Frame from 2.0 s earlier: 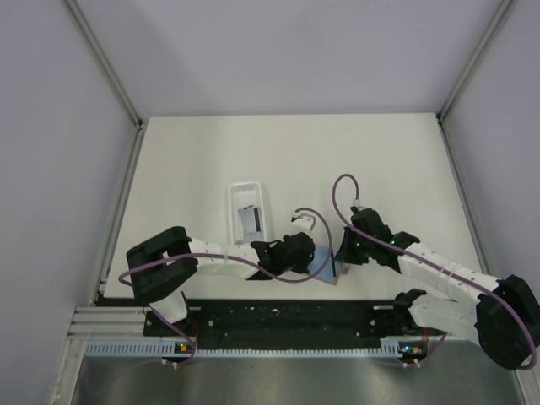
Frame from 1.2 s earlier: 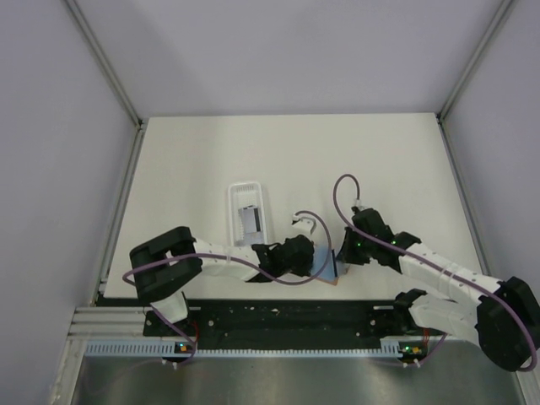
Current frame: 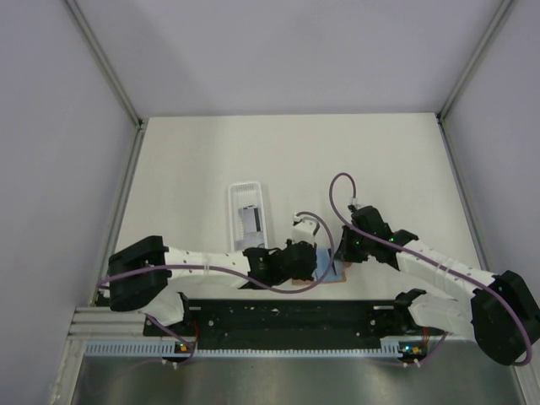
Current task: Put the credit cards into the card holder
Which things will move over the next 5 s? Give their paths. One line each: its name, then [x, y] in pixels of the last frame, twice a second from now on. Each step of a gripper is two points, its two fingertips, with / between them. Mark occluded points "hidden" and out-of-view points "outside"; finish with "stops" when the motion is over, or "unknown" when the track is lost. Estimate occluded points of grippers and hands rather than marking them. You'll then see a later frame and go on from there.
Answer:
grey card with black stripe: [338, 262] [338, 262] [339, 262] [342, 262] [344, 262] [343, 266] [337, 273] [334, 276] stops
robot's left gripper: [315, 265]/[315, 265] [328, 268]/[328, 268] [320, 269]/[320, 269] [315, 266]/[315, 266] stops
robot's right gripper: [335, 257]/[335, 257] [335, 257]/[335, 257] [336, 257]/[336, 257] [337, 257]/[337, 257] [343, 258]/[343, 258] [339, 254]/[340, 254] [333, 270]/[333, 270] stops

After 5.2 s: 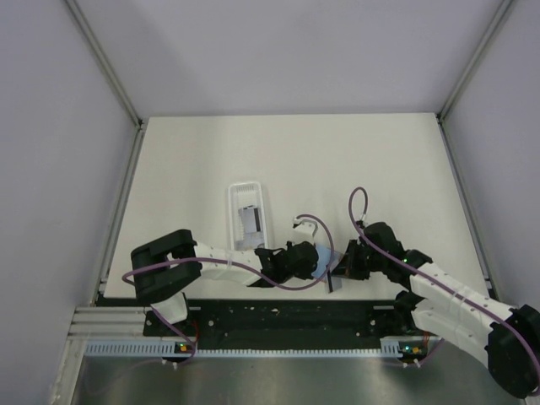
grey card with black stripe: [335, 278] [334, 276] [331, 271] [329, 265] [321, 257] [317, 256] [322, 260] [328, 267] [331, 262] [331, 259] [327, 258]
robot's left gripper: [312, 265]/[312, 265] [312, 265]/[312, 265] [312, 265]/[312, 265] [310, 260]/[310, 260] [297, 244]/[297, 244] [286, 249]/[286, 249] [287, 252]/[287, 252] [306, 259]/[306, 259] [302, 268]/[302, 268] stops
robot's right gripper: [332, 273]/[332, 273] [331, 272]/[331, 272] [329, 267]/[329, 267] [326, 259]/[326, 259] [316, 252]/[316, 252] [312, 252]/[312, 252] [319, 259]/[319, 259] [322, 265]/[322, 265] [328, 255]/[328, 255] [325, 258]/[325, 258] [321, 255]/[321, 255]

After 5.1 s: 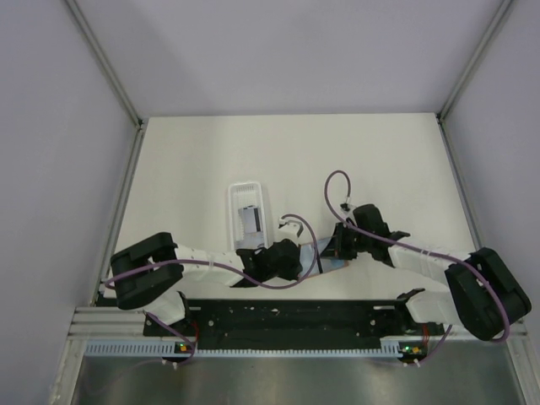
grey card with black stripe: [327, 258] [326, 256] [326, 254] [324, 255] [322, 256] [320, 258] [318, 258] [317, 255] [314, 255] stops
robot's left gripper: [301, 268]/[301, 268] [299, 268]/[299, 268] [299, 268]/[299, 268] [299, 268]/[299, 268] [298, 268]/[298, 268] [298, 268]/[298, 268] [298, 268]/[298, 268] [297, 268]/[297, 268] [297, 268]/[297, 268] [295, 267]/[295, 267] [285, 266]/[285, 266]
robot's right gripper: [321, 255]/[321, 255] [320, 253]/[320, 253] [320, 251]/[320, 251] [315, 250]/[315, 250] [316, 253]/[316, 253] [313, 257]/[313, 257] [312, 255]/[312, 255] [312, 251]/[312, 251] [308, 252]/[308, 252] [304, 255]/[304, 255] [307, 256]/[308, 256]

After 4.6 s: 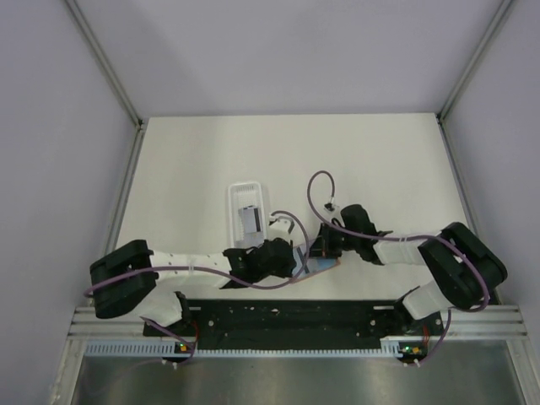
brown card holder with blue pockets: [311, 258] [312, 260] [313, 259] [315, 259] [317, 260] [320, 260] stops
robot's left gripper: [293, 263]/[295, 263] [283, 269]/[283, 269] [285, 267]/[285, 267] [289, 266]/[289, 266] [290, 266]/[290, 266] [291, 267]/[291, 267] [295, 265]/[295, 265] [295, 265]/[295, 265] [278, 257]/[283, 258] [228, 229]/[240, 226] [216, 239]/[230, 235]
robot's right gripper: [305, 255]/[305, 255] [307, 256]/[309, 257] [304, 256]/[304, 256] [306, 260]/[314, 259] [315, 259]/[324, 258] [318, 259]/[324, 258] [315, 260]/[319, 259] [311, 260]/[318, 259] [319, 246]/[331, 243] [310, 236]/[322, 234] [286, 223]/[298, 221]

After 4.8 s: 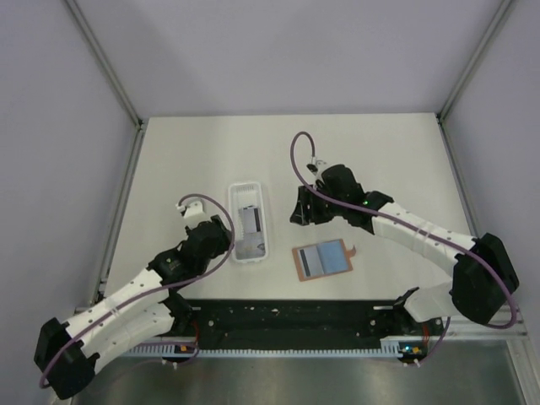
grey card with black stripe: [251, 220] [252, 220] [253, 220] [254, 219] [255, 219] [255, 219] [255, 219] [263, 223] [267, 226] [267, 227] [255, 221]
white plastic tray: [248, 222] [249, 222] [250, 221] [251, 221] [252, 221] [252, 221] [252, 221] [259, 223] [263, 227] [263, 228] [255, 222]
grey patterned card: [250, 245] [251, 245] [253, 245] [255, 245] [256, 244] [256, 244] [256, 244] [258, 247] [261, 250] [260, 251] [254, 244]
robot's left gripper: [216, 237]/[230, 233] [222, 237]/[235, 233] [231, 237]/[237, 236] [234, 238]/[240, 237] [234, 236]/[242, 235] [233, 237]/[242, 235] [234, 239]/[242, 238] [240, 237]/[241, 237] [244, 239]/[245, 239] [242, 240]/[243, 239] [235, 233]/[237, 233]
robot's right gripper: [291, 220]/[303, 217] [288, 228]/[299, 225] [290, 227]/[301, 224] [286, 214]/[299, 211] [253, 193]/[265, 189] [265, 192]/[276, 186] [280, 201]/[291, 196] [289, 211]/[301, 206] [278, 203]/[293, 196] [265, 202]/[276, 196] [248, 209]/[260, 206]

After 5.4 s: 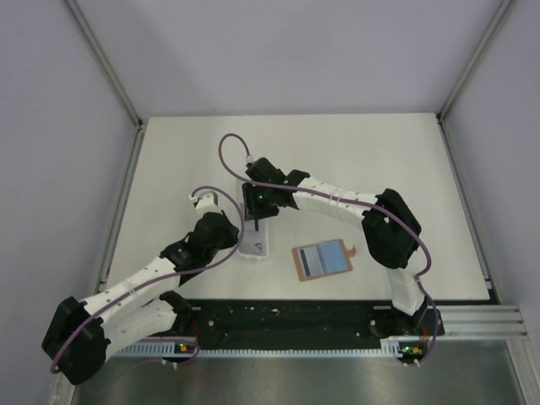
grey card with black stripe: [252, 219] [252, 219] [252, 218] [253, 217] [254, 216] [256, 215] [256, 214] [257, 214] [258, 214] [256, 212] [275, 195]
robot's right gripper: [246, 220]/[256, 218] [244, 223]/[256, 221] [242, 224]/[255, 222] [245, 222]/[251, 221] [248, 220]/[254, 219] [252, 217]/[257, 216] [253, 216]/[255, 216] [255, 215]/[257, 215] [259, 218]/[262, 218] [262, 221]/[262, 221] [280, 209]/[280, 209]

